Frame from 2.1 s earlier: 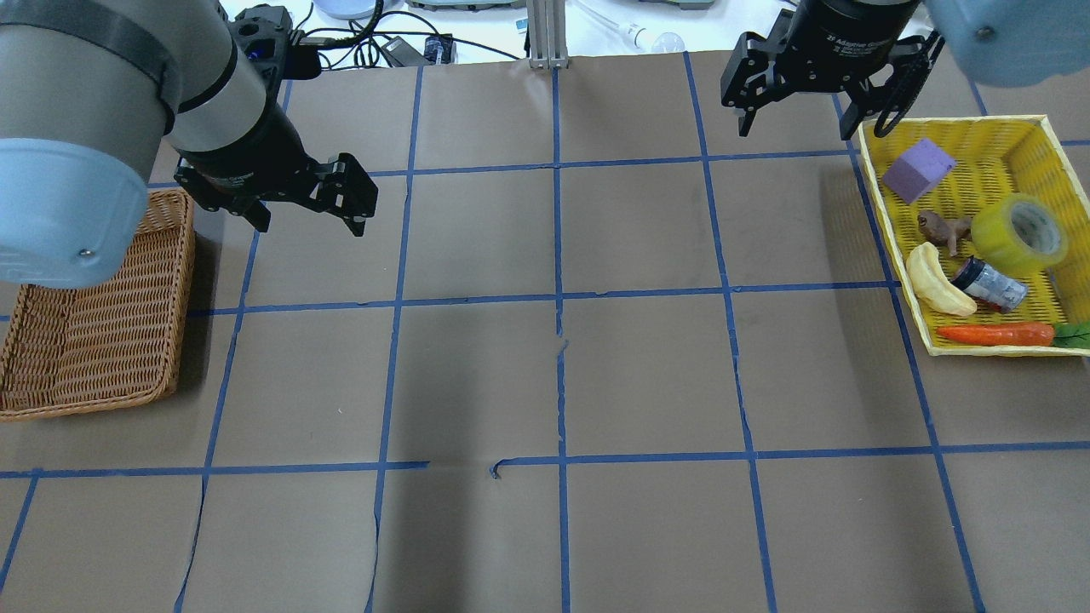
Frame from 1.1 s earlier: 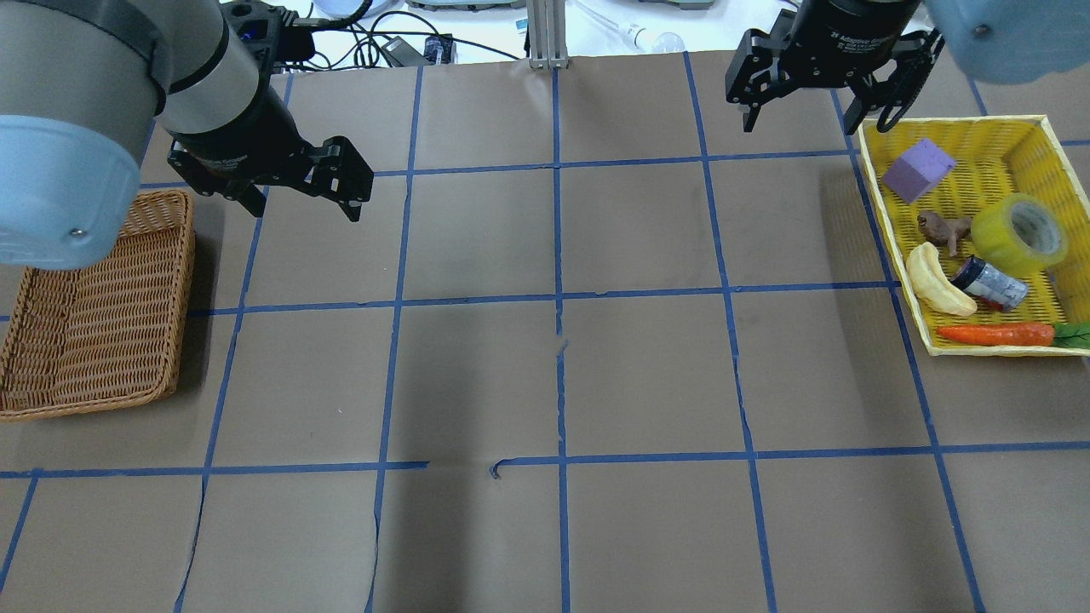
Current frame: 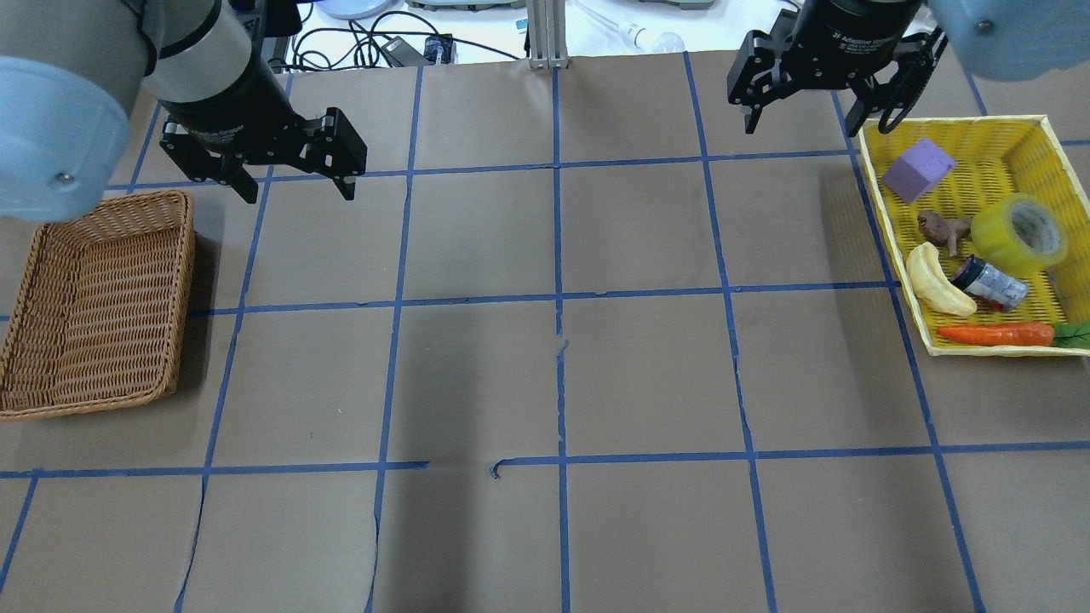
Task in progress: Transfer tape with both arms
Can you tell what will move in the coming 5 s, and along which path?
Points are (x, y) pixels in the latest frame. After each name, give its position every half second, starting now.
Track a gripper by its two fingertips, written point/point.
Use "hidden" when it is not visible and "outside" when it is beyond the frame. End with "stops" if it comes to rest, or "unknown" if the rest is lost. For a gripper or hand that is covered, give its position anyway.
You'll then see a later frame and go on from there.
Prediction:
yellow tape roll: (1018, 235) (1018, 235) (1018, 235) (1018, 235) (1018, 235) (984, 214) (938, 186) (892, 158) (725, 179) (586, 199) (566, 206)
robot's right gripper: (753, 127)/(845, 130) (758, 126)/(850, 129) (895, 117)/(984, 115) (1007, 165)/(1076, 158) (998, 217)/(1048, 209) (993, 246)/(1026, 236) (1013, 226)/(1025, 222) (875, 157)/(889, 153) (646, 159)/(660, 157) (545, 200)/(558, 199) (523, 197)/(556, 196)

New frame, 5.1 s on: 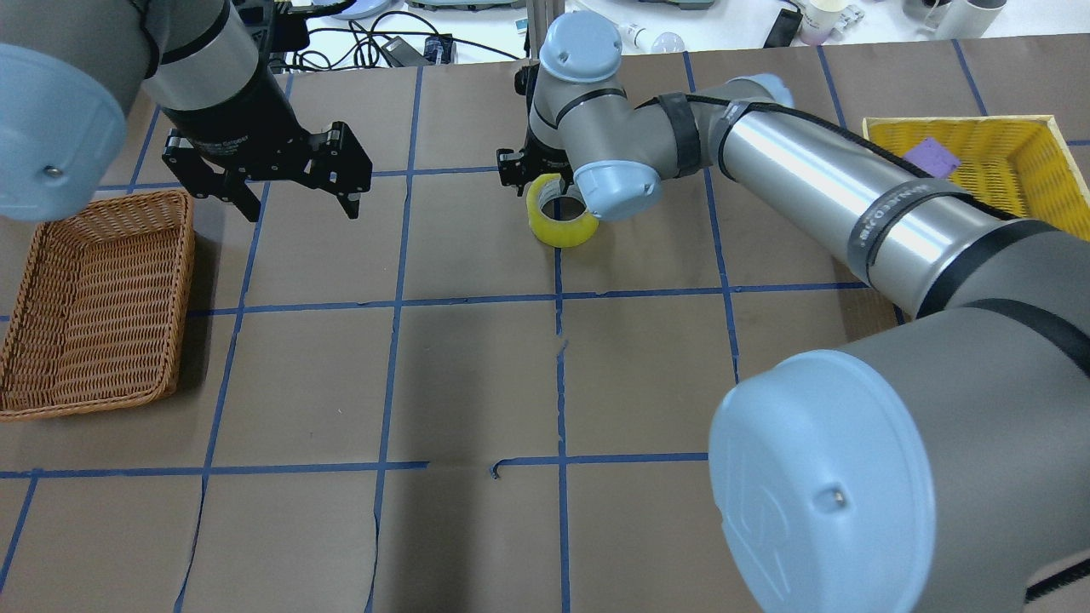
yellow tape roll: (562, 208) (562, 208) (562, 208) (562, 208) (562, 207) (564, 194) (419, 217) (261, 245) (102, 272) (81, 298) (92, 308)
robot's left gripper: (262, 214)/(352, 210) (322, 173)/(402, 165) (447, 174)/(511, 169) (489, 176)/(547, 174) (507, 201)/(554, 198) (529, 199)/(542, 197) (450, 175)/(464, 174) (238, 177)/(252, 178) (58, 256)/(69, 258) (58, 298)/(69, 301) (41, 274)/(77, 281)
robot's right gripper: (527, 187)/(567, 186) (652, 101)/(721, 107) (799, 103)/(889, 107) (805, 125)/(897, 127) (791, 130)/(882, 130) (790, 131)/(880, 130) (789, 132)/(880, 131) (786, 132)/(877, 132) (786, 132)/(876, 132) (780, 139)/(870, 137) (769, 148)/(858, 146)

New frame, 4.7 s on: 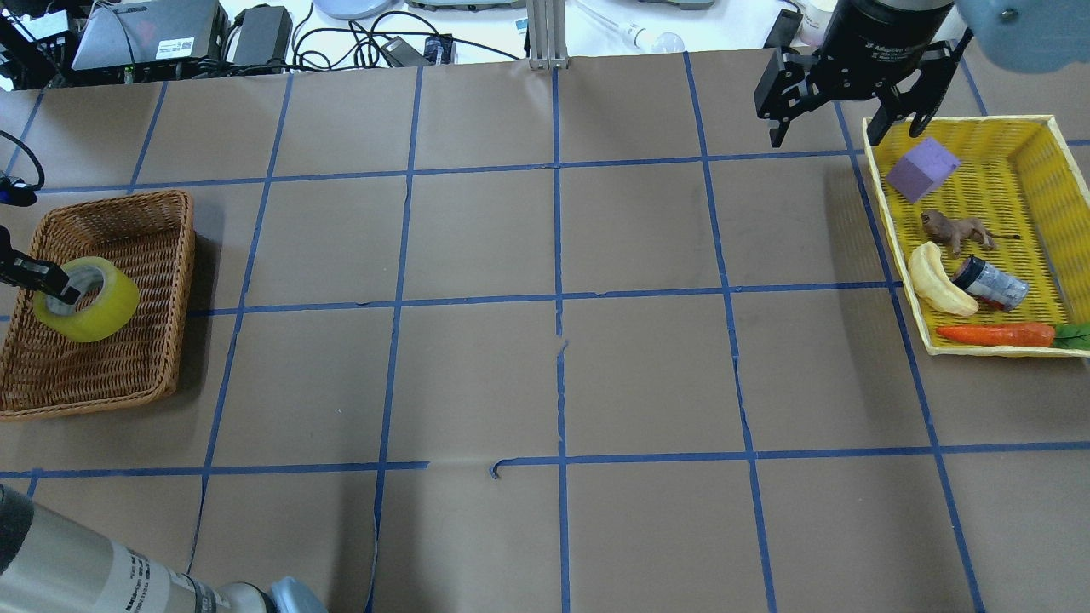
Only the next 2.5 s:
robot's left gripper: (60, 295)/(73, 297) (33, 253)/(81, 263) (41, 205)/(106, 214) (162, 192)/(240, 192) (295, 193)/(378, 195) (279, 192)/(363, 193)

